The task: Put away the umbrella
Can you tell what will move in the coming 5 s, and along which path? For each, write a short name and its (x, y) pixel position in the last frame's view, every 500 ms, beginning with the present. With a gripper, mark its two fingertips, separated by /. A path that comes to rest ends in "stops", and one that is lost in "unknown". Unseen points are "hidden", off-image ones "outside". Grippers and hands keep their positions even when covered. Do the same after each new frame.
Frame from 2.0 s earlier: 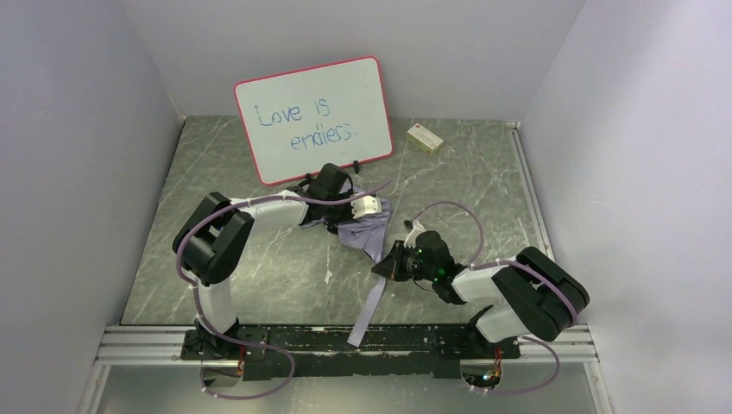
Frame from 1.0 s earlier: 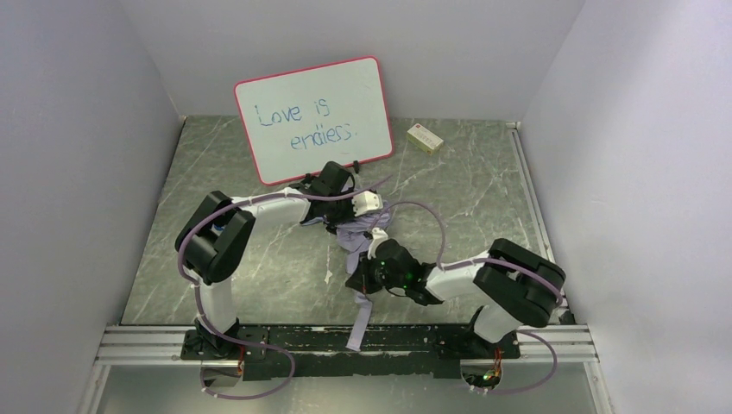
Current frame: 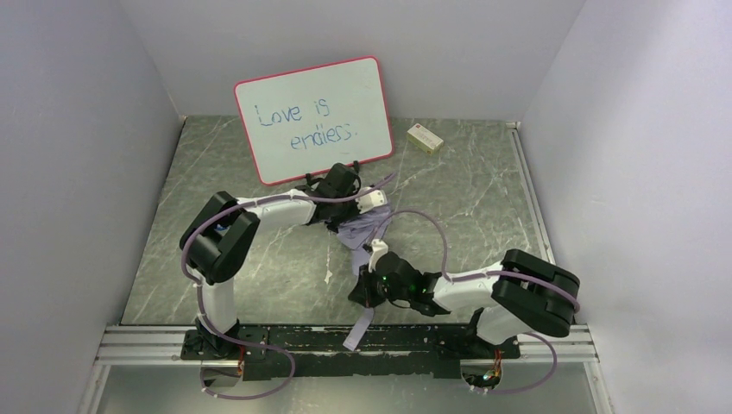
robot's left gripper: (346, 209)/(348, 215) (347, 199)/(349, 204) (347, 198)/(350, 204) (348, 196)/(350, 202) (350, 197)/(352, 203) (351, 197)/(353, 203) (351, 197)/(353, 203) (351, 197)/(353, 203) (353, 198)/(355, 204) (362, 207)/(362, 213) (365, 209)/(366, 215)
robot's right gripper: (348, 297)/(350, 297) (351, 324)/(352, 324) (356, 330)/(356, 330) (355, 336)/(355, 336) (358, 335)/(359, 335) (357, 346)/(362, 340) (348, 332)/(356, 321) (384, 253)/(400, 251) (425, 212)/(444, 218) (405, 173)/(424, 171) (402, 171)/(409, 154)

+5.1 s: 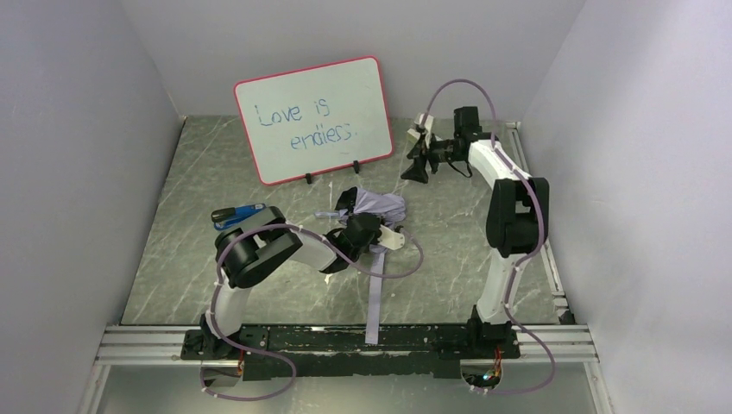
lavender folding umbrella: (373, 215) (374, 216) (374, 218) (374, 218) (373, 219) (371, 223) (370, 226) (369, 228) stops
robot's left gripper: (365, 209)/(366, 215) (367, 211)/(367, 216) (368, 213)/(368, 218) (368, 213)/(368, 221) (370, 205)/(376, 234) (311, 166)/(337, 190) (332, 149)/(353, 173) (360, 175)/(370, 197) (364, 205)/(369, 226) (365, 225)/(367, 236) (365, 229)/(365, 233)
robot's right gripper: (400, 177)/(405, 158) (383, 200)/(384, 180) (383, 212)/(384, 193) (383, 212)/(384, 204) (383, 210)/(384, 204) (383, 212)/(385, 204) (383, 217)/(385, 212) (384, 226)/(385, 223) (385, 228)/(386, 226) (385, 231)/(386, 229) (384, 243)/(390, 226)

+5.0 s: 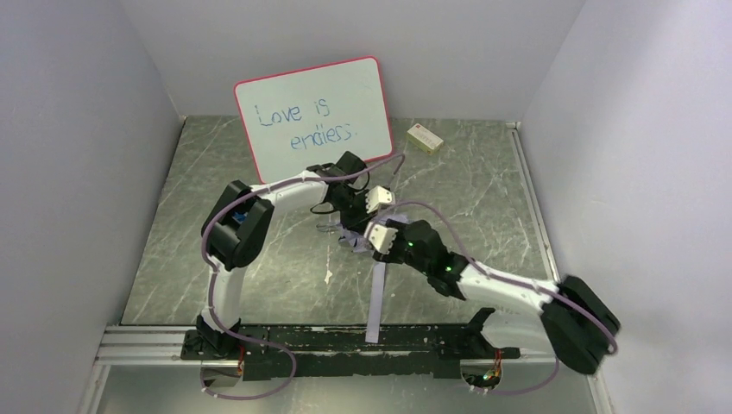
robot's left gripper: (365, 229)/(365, 233) (366, 228)/(366, 233) (374, 223)/(373, 229) (375, 219)/(375, 225) (375, 219)/(375, 225) (376, 221)/(375, 226) (376, 221)/(375, 226) (373, 210)/(371, 235) (354, 207)/(369, 240) (308, 181)/(337, 198) (339, 167)/(356, 188)
robot's right gripper: (384, 242)/(391, 225) (409, 207)/(430, 199) (441, 186)/(461, 188) (405, 213)/(426, 206) (395, 221)/(407, 204) (398, 227)/(403, 209) (395, 235)/(399, 220) (395, 231)/(399, 223) (395, 232)/(399, 222) (391, 237)/(395, 224) (389, 241)/(394, 229)

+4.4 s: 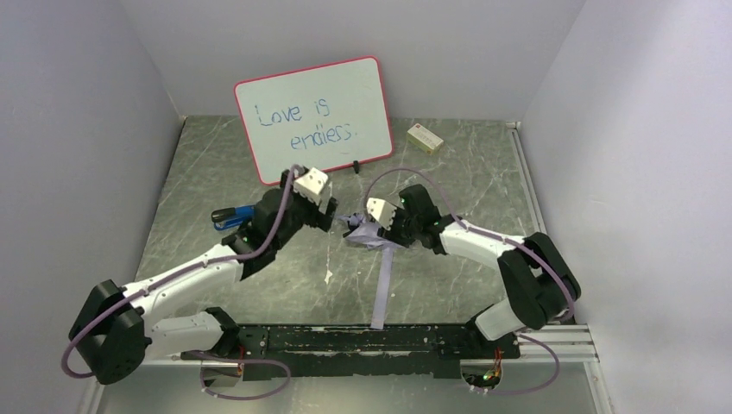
lavender folding umbrella: (379, 233) (377, 235) (377, 238) (377, 241) (378, 242) (378, 243) (380, 246) (383, 248) (389, 243) stops
robot's left gripper: (309, 184)/(338, 202) (330, 164)/(350, 184) (362, 195)/(368, 215) (377, 218)/(378, 237) (376, 233)/(375, 247) (376, 236)/(375, 247) (375, 236)/(375, 247) (375, 238)/(375, 251) (379, 233)/(380, 247) (380, 226)/(382, 240) (380, 227)/(381, 239)
robot's right gripper: (392, 236)/(396, 224) (390, 241)/(394, 229) (389, 245)/(392, 234) (389, 247)/(392, 236) (389, 247)/(391, 237) (388, 251)/(393, 237) (394, 235)/(415, 217) (451, 213)/(472, 219) (463, 203)/(484, 212) (418, 208)/(440, 205) (401, 213)/(408, 196)

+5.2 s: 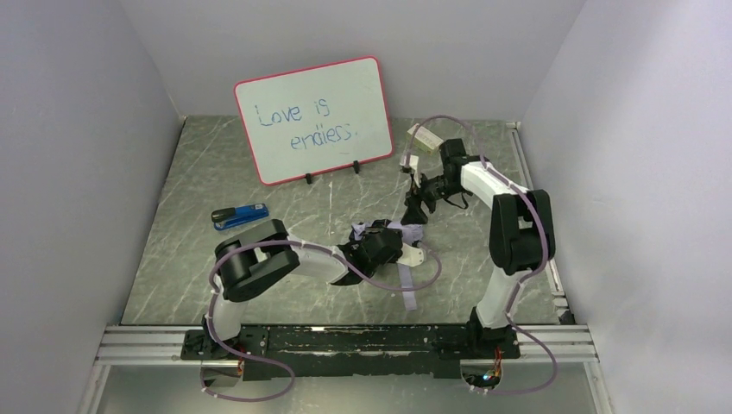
robot's left gripper: (380, 227)/(381, 239) (380, 228)/(382, 240) (373, 224)/(376, 245) (351, 211)/(363, 231) (322, 177)/(340, 196) (345, 179)/(357, 198) (369, 208)/(370, 225) (375, 231)/(374, 247) (376, 238)/(375, 252) stops
robot's right gripper: (400, 223)/(404, 205) (399, 232)/(401, 218) (397, 235)/(399, 227) (397, 236)/(399, 228) (394, 241)/(397, 231) (394, 246)/(397, 236) (394, 248)/(396, 239) (394, 249)/(397, 240) (395, 249)/(397, 240) (399, 254)/(403, 240) (403, 233)/(418, 219)

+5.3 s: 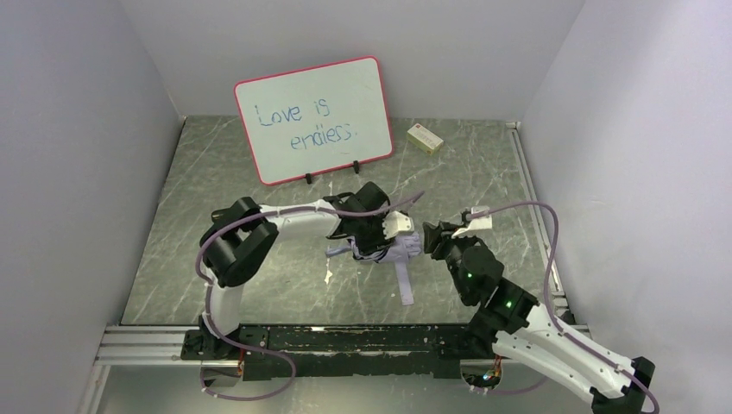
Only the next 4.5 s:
robot's left gripper: (376, 242)/(378, 254) (378, 240)/(382, 252) (380, 238)/(383, 250) (381, 238)/(383, 248) (381, 238)/(383, 248) (382, 238)/(383, 248) (382, 239)/(383, 248) (369, 232)/(374, 255) (316, 187)/(339, 205) (342, 168)/(358, 184)
robot's right gripper: (426, 221)/(439, 221) (443, 213)/(461, 218) (440, 192)/(460, 196) (411, 197)/(420, 181) (406, 225)/(406, 205) (403, 243)/(402, 222) (406, 247)/(408, 231) stops

